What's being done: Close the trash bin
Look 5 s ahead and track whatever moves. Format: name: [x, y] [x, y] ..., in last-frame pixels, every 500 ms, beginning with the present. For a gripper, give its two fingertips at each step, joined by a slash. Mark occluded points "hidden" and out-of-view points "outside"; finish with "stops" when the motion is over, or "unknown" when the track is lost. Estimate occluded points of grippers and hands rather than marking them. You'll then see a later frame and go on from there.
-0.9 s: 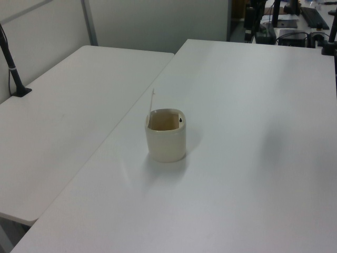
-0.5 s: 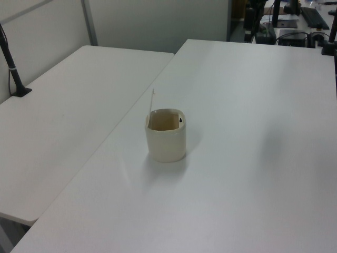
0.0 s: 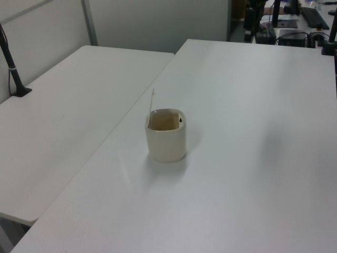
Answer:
gripper: [255, 33]/[248, 41] [250, 39]/[245, 48] [216, 55]/[212, 64] [176, 70]/[174, 70] [156, 76]/[156, 76] [147, 83]/[147, 83] [147, 93]/[146, 93] [150, 96]/[149, 95] [156, 99]/[156, 99] [167, 102]/[167, 102] [173, 115]/[173, 115]

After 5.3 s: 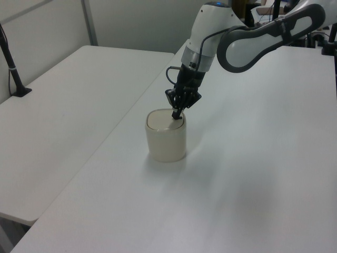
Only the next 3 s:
gripper: [175, 118]/[174, 118] [175, 119]/[175, 119] [184, 108]/[184, 108] [223, 59]/[212, 61] [258, 31]/[241, 35] [269, 21]/[259, 27] [258, 27]/[251, 36]

